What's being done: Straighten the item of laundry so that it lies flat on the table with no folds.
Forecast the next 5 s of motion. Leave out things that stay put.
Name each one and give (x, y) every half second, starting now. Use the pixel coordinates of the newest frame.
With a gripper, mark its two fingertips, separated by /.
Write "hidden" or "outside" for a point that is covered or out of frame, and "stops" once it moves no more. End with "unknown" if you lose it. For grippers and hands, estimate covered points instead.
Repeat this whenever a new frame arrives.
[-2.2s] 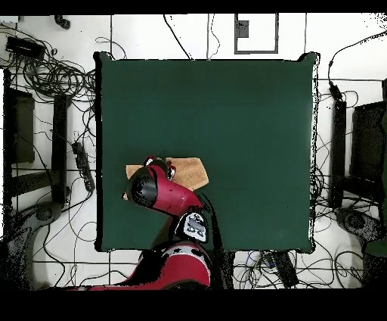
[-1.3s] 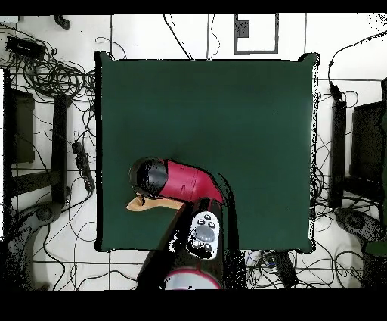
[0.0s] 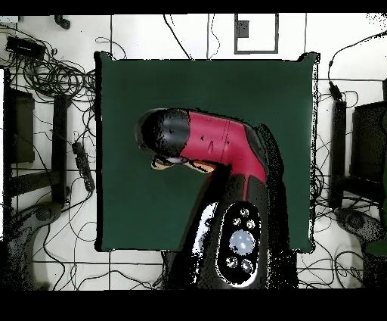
tan towel: (184, 150) (194, 143) (196, 143) (196, 143) (196, 143) (196, 143) (196, 142) (197, 141) (196, 139) (195, 136) (190, 130)
gripper: (189, 140)/(189, 140) (195, 132)/(207, 136) (198, 121)/(212, 125) (196, 108)/(210, 112) (192, 117)/(205, 121) (191, 134)/(202, 137) (190, 134)/(201, 137) (190, 134)/(201, 136) (190, 132)/(201, 134) (186, 126)/(197, 128) (178, 121)/(189, 122)

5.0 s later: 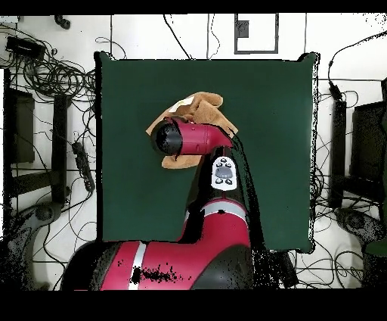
gripper: (178, 121)/(189, 122) (173, 116)/(184, 117) (172, 117)/(183, 118) (170, 123)/(182, 124) (194, 112)/(206, 115) (215, 112)/(227, 115) (211, 122)/(223, 125) (205, 128)/(216, 130) (206, 126)/(217, 128) (212, 125)/(212, 125) (212, 125)/(212, 125)

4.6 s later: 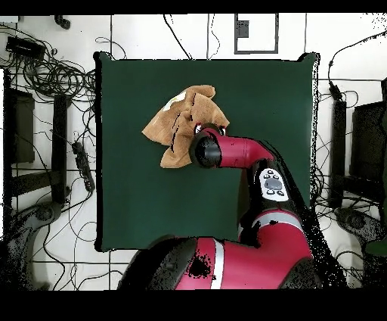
tan towel: (186, 126) (187, 127) (193, 132) (212, 148) (222, 158) stops
gripper: (212, 125)/(212, 125) (212, 125)/(212, 125) (218, 143)/(218, 143) (249, 174)/(249, 174) (256, 185)/(256, 185) (241, 191)/(252, 194) (229, 193)/(240, 196) (211, 188)/(222, 192) (187, 181)/(199, 184) (175, 162)/(186, 164) (176, 151)/(187, 153)

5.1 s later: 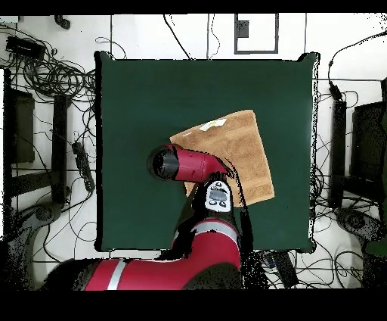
gripper: (176, 150)/(187, 153) (176, 149)/(187, 152) (176, 149)/(187, 152) (176, 149)/(187, 152) (177, 149)/(183, 150) (179, 148)/(179, 148) stops

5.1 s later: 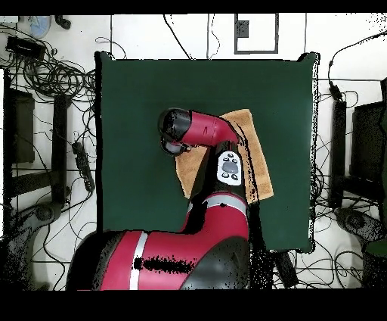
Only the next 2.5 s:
tan towel: (221, 159) (220, 153) (220, 141) (219, 134) stops
gripper: (179, 148)/(179, 148) (183, 137)/(183, 137) (193, 107)/(193, 107) (196, 96)/(196, 96) (190, 92)/(202, 95) (186, 80)/(198, 83)

